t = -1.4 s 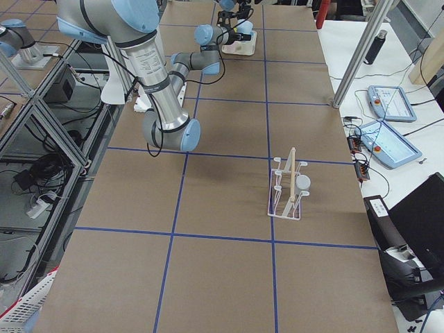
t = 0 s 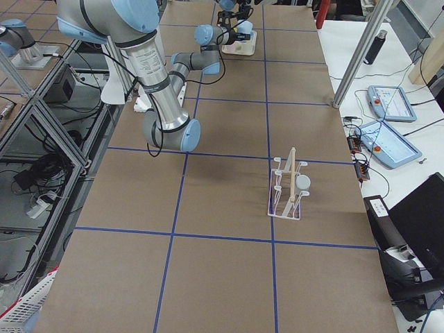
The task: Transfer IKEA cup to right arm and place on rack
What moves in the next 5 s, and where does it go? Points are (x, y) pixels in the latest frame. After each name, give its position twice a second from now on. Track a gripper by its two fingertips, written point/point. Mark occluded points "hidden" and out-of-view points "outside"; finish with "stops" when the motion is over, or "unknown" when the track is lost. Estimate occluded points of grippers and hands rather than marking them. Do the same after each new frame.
light blue cup: (244, 28) (248, 28) (251, 29) (257, 38) (265, 55) (272, 72) (274, 86) (275, 100) (278, 118) (280, 136) (282, 152)
robot's left gripper: (242, 29)/(242, 29) (240, 28)/(246, 23) (247, 24)/(252, 19) (253, 18)/(254, 15) (256, 16)/(254, 17) (256, 13)/(253, 16) (258, 5)/(254, 8) (258, 0)/(254, 3) stops
robot's right gripper: (239, 37)/(250, 37) (240, 36)/(250, 37) (245, 36)/(255, 37) (252, 45)/(262, 44) (259, 60)/(270, 58) (266, 81)/(279, 75) (269, 96)/(284, 88) (267, 116)/(282, 109) (265, 133)/(280, 127) (276, 148)/(290, 142) (282, 163)/(296, 156)

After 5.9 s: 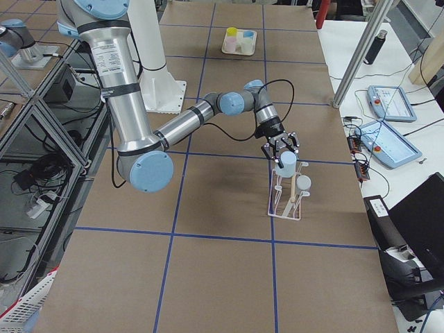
light blue cup: (286, 164) (283, 166) (281, 167) (279, 167) (277, 168) (278, 175) (279, 178) stops
robot's left gripper: (258, 0)/(254, 3) (258, 0)/(255, 3) (258, 0)/(255, 3) (258, 0)/(255, 3) (258, 0)/(255, 3) (258, 0)/(255, 3) (258, 0)/(255, 3) (257, 0)/(254, 3) (257, 0)/(254, 3) (257, 6)/(255, 10) (256, 17)/(254, 21)
robot's right gripper: (283, 169)/(296, 162) (280, 170)/(294, 164) (278, 168)/(292, 161) (273, 170)/(287, 164) (273, 171)/(287, 165) (272, 172)/(288, 165) (271, 169)/(290, 161) (271, 150)/(291, 141) (261, 119)/(280, 115) (252, 86)/(265, 88) (247, 71)/(257, 77)

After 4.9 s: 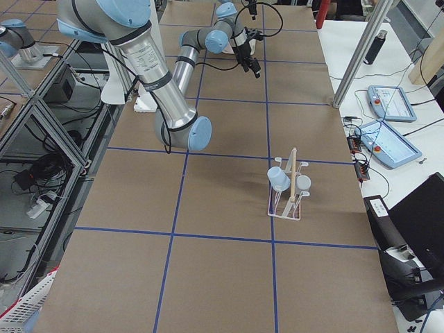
light blue cup: hidden hidden hidden hidden hidden hidden hidden hidden (255, 30) (261, 24) (263, 22)
robot's left gripper: (256, 15)/(254, 19) (254, 24)/(252, 29) (252, 30)/(251, 33) (251, 31)/(251, 34) (251, 32)/(250, 33) (251, 32)/(250, 33) (251, 32)/(251, 32) (255, 26)/(255, 26) (258, 23)/(258, 23) (259, 22)/(259, 22) (263, 15)/(263, 15)
robot's right gripper: (248, 72)/(258, 78) (245, 68)/(254, 74) (245, 68)/(254, 74) (245, 69)/(254, 75) (245, 69)/(255, 76) (246, 70)/(255, 76) (246, 70)/(255, 77) (247, 70)/(256, 76) (252, 66)/(262, 73) (259, 63)/(270, 68) (267, 61)/(279, 67)

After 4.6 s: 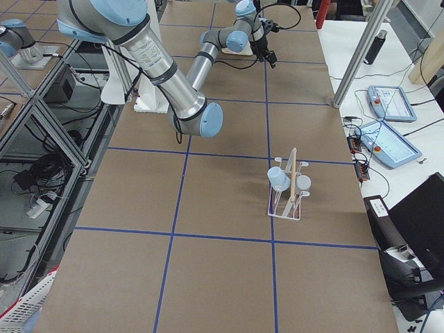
robot's left gripper: (259, 21)/(259, 20) (264, 14)/(264, 14) (265, 12)/(265, 12) (263, 15)/(263, 15) (261, 16)/(261, 16) (258, 20)/(258, 19) (258, 20)/(258, 20) (257, 21)/(257, 21) stops
robot's right gripper: (262, 62)/(273, 67) (266, 58)/(278, 65) (256, 50)/(270, 55) (252, 46)/(267, 49) (248, 42)/(264, 44) (248, 38)/(263, 40) (247, 37)/(263, 39) stops

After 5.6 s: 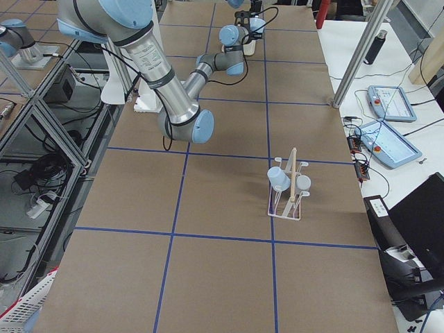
light blue cup: (257, 26) (257, 27) (261, 29) (266, 30) (272, 32) (281, 44) (292, 59) (299, 76) (295, 102) (291, 128) (286, 144)
robot's left gripper: (256, 25)/(256, 25) (255, 26)/(256, 26) (255, 25)/(256, 25) (255, 24)/(259, 18) (259, 19)/(262, 13) (264, 13)/(265, 11) (264, 12)/(263, 13) stops
robot's right gripper: (249, 36)/(262, 36) (250, 36)/(261, 36) (251, 37)/(262, 37) (252, 37)/(263, 37) (263, 41)/(274, 41) (277, 51)/(289, 51) (291, 69)/(304, 65) (299, 86)/(313, 79) (298, 113)/(313, 104) (289, 142)/(305, 135) (279, 154)/(294, 147)

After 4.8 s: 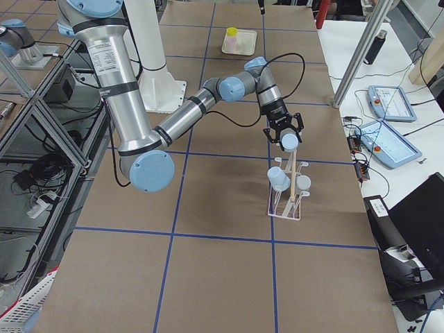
light blue cup: (289, 142) (283, 146) (279, 151) (277, 153) (276, 156) (276, 159) (277, 163) stops
robot's left gripper: (264, 13)/(263, 14) (264, 13)/(263, 15) (264, 13)/(263, 15) (264, 13)/(263, 15) (263, 13)/(263, 15) (264, 13)/(263, 15) (264, 13)/(263, 15) (262, 13)/(262, 15) (261, 13)/(261, 14) (257, 18)/(257, 22) (252, 26)/(252, 31)
robot's right gripper: (283, 152)/(298, 145) (277, 155)/(291, 148) (275, 157)/(289, 150) (275, 160)/(288, 153) (274, 161)/(287, 154) (273, 164)/(287, 157) (270, 163)/(288, 154) (276, 146)/(294, 136) (273, 128)/(292, 119) (265, 102)/(283, 98) (262, 77)/(276, 79)

